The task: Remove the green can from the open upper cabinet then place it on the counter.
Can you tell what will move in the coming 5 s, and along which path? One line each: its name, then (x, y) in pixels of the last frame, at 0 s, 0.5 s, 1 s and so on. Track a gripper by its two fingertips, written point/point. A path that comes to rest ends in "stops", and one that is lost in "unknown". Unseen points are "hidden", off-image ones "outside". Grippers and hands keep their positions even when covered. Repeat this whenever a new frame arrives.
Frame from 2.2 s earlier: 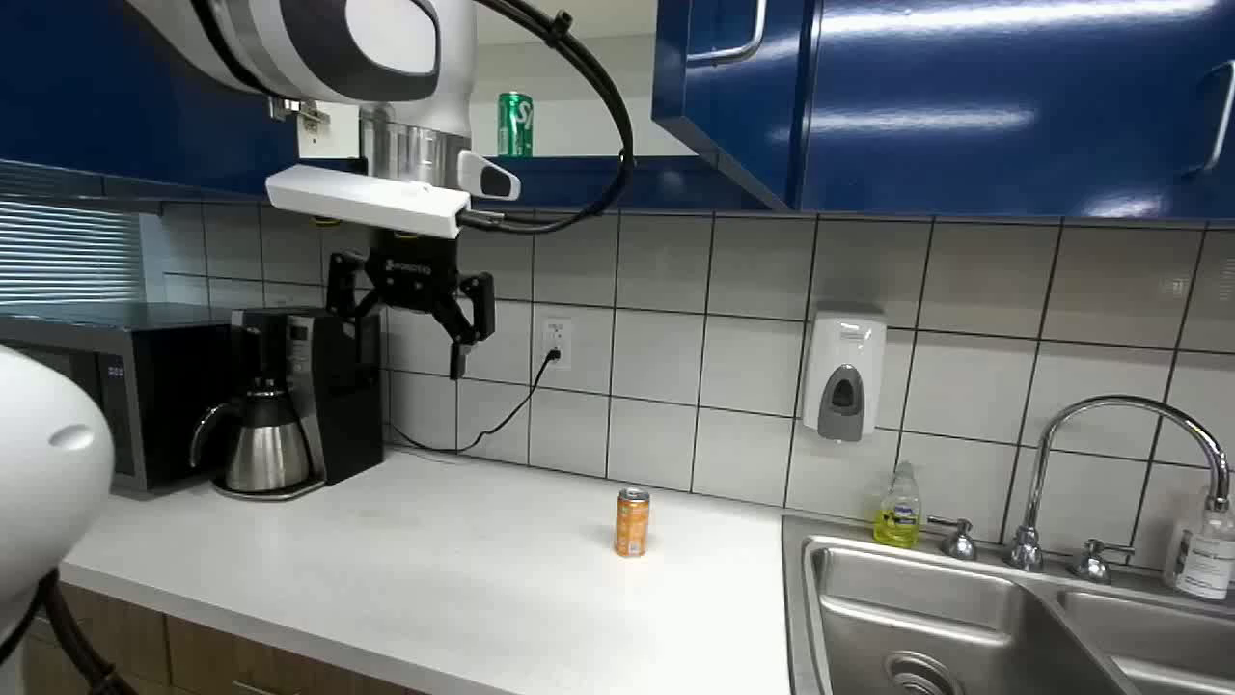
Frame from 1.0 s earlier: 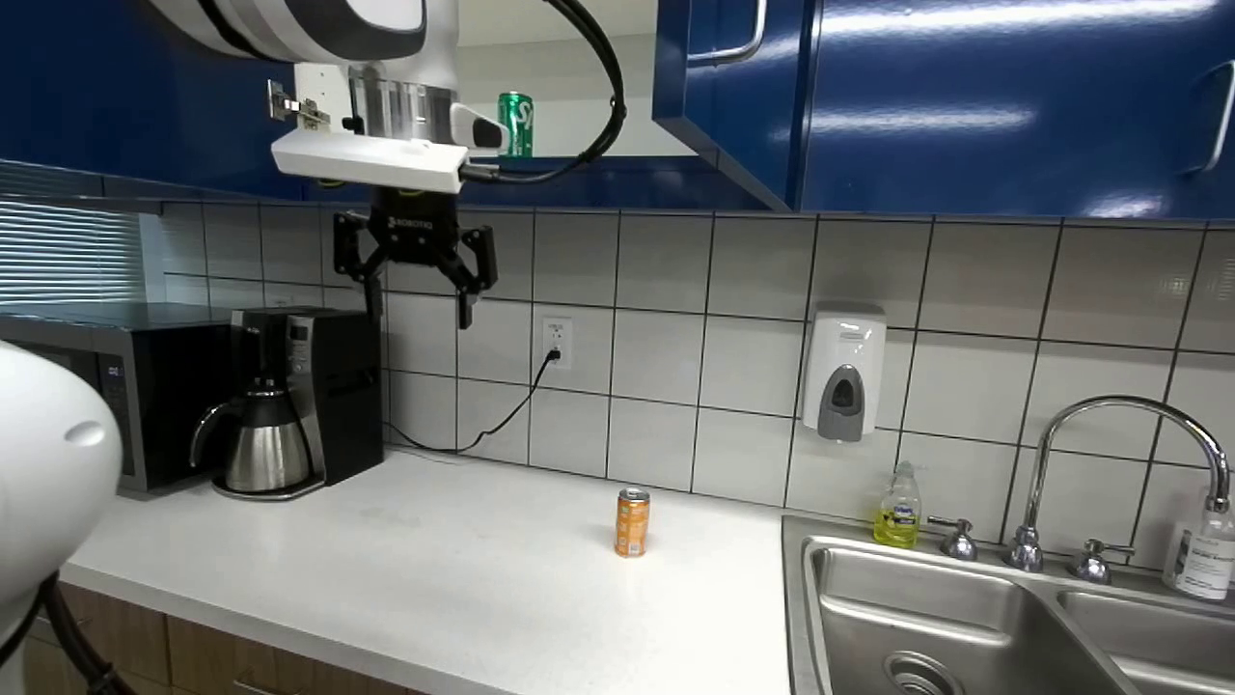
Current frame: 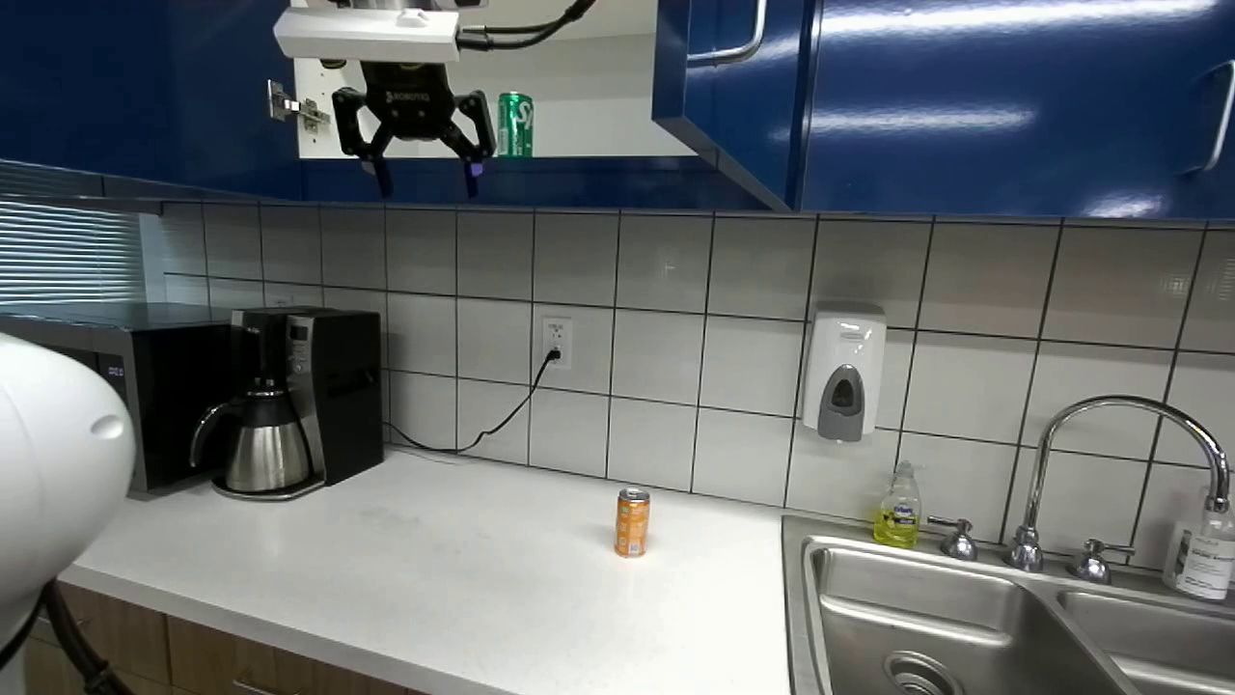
gripper: (472, 196)/(394, 197) (479, 135)/(404, 138) (494, 104)/(425, 107) (502, 97)/(439, 100) (516, 107)/(458, 110) (525, 117)/(471, 119) (531, 118)/(480, 120) (539, 114)/(489, 117) (545, 117)/(495, 120) (544, 118)/(496, 121) (535, 126)/(503, 128)

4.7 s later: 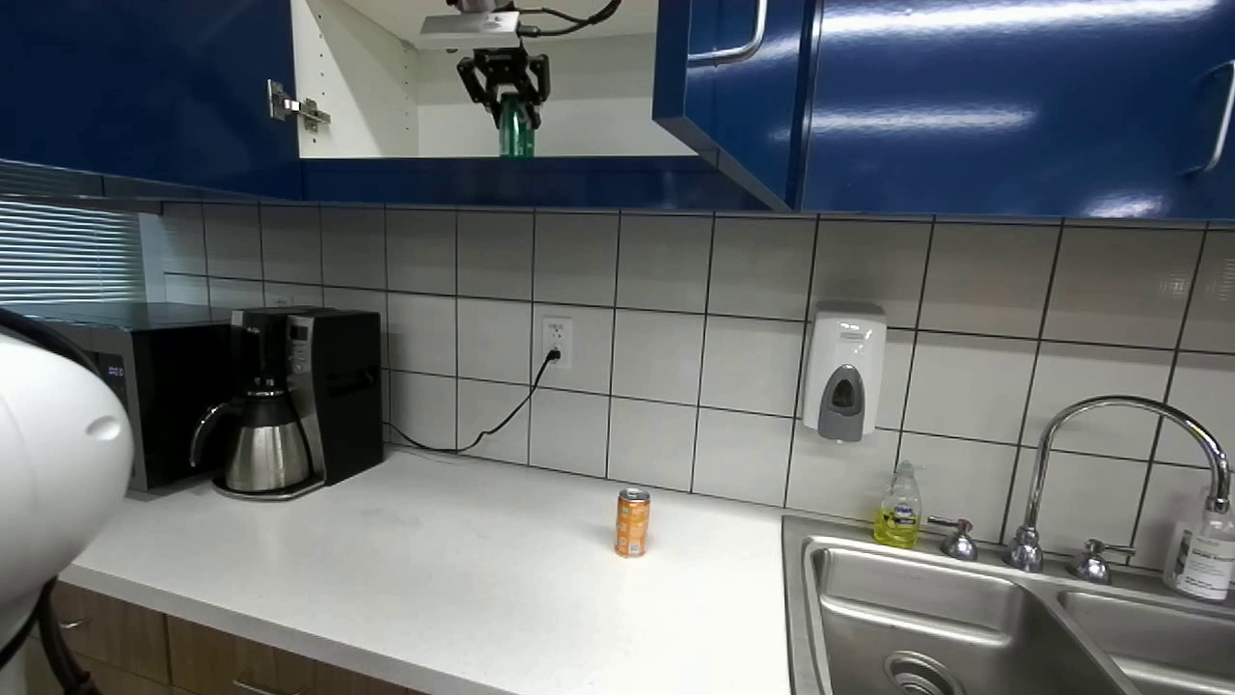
green soda can: (515, 127) (515, 127) (515, 124) (513, 99) (509, 79) (497, 75) (484, 85) (480, 117) (476, 148) (476, 192) (478, 249)
gripper: (537, 125)/(503, 127) (535, 126)/(503, 128) (535, 121)/(503, 123) (534, 95)/(500, 97) (530, 73)/(495, 76) (520, 69)/(484, 71) (508, 78)/(470, 81) (504, 100)/(465, 102) (501, 139)/(463, 140) (502, 190)/(464, 190) (502, 246)/(465, 245)

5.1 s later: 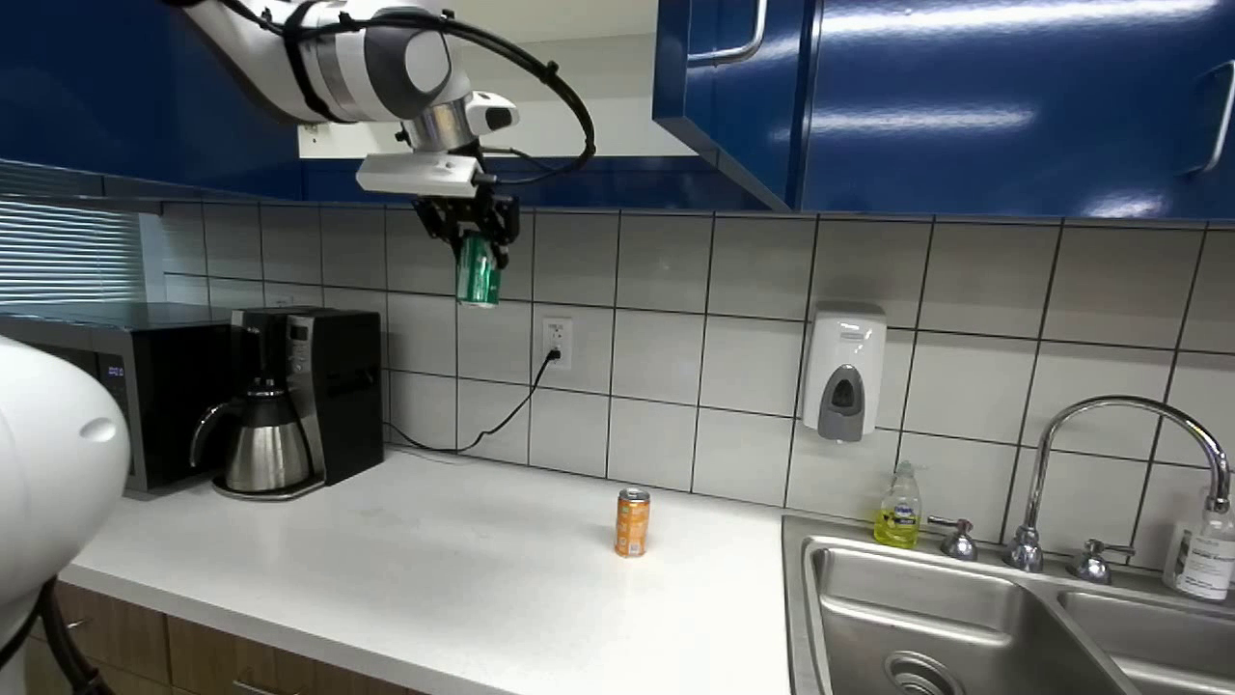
green soda can: (479, 266) (480, 330) (477, 386) (467, 412) (460, 432) (463, 438) (465, 442) (470, 449) (469, 455) (476, 474) (482, 490)
gripper: (502, 263)/(465, 262) (504, 324)/(467, 322) (499, 379)/(462, 376) (487, 413)/(451, 410) (483, 429)/(447, 425) (486, 430)/(449, 426) (486, 438)/(450, 435) (493, 442)/(457, 439) (491, 448)/(457, 446) (494, 465)/(460, 462) (507, 493)/(474, 489)

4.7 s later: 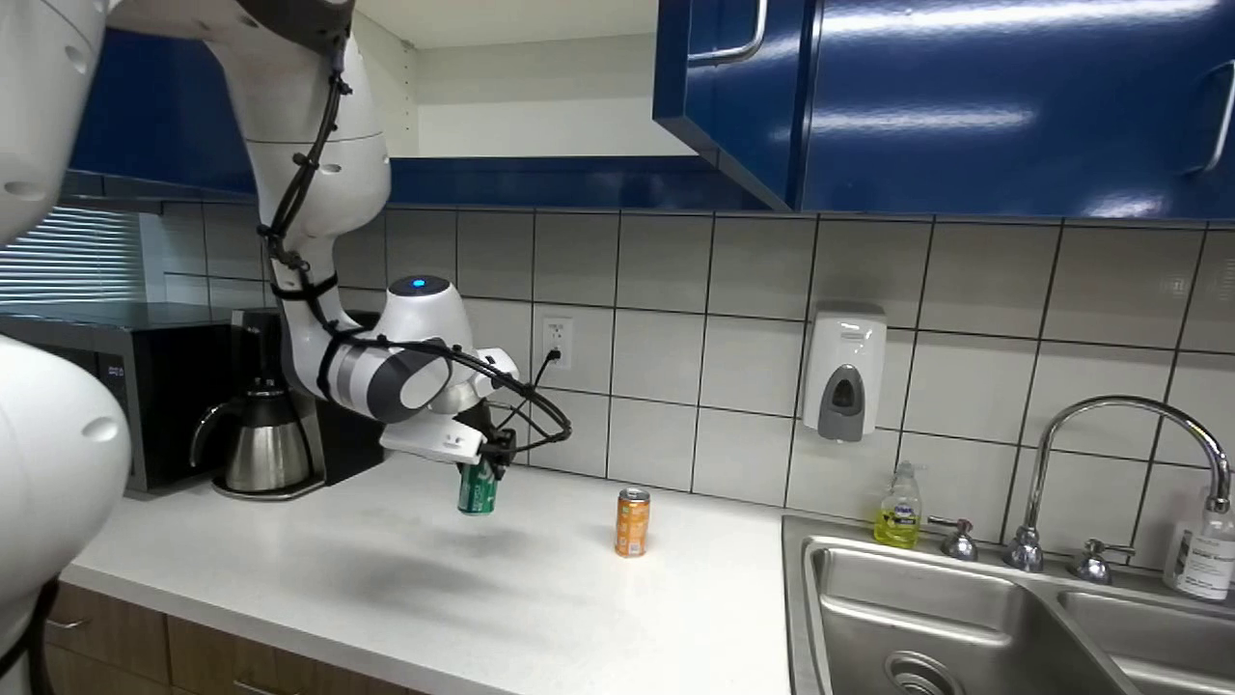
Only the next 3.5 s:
green soda can: (479, 481) (483, 495) (488, 510) (492, 514) stops
gripper: (498, 474)/(465, 470) (510, 498)/(478, 495) (507, 505)/(474, 502) (511, 506)/(479, 504) (515, 508)/(483, 506) (516, 509)/(484, 507) (522, 509)/(474, 506) (515, 513)/(465, 510)

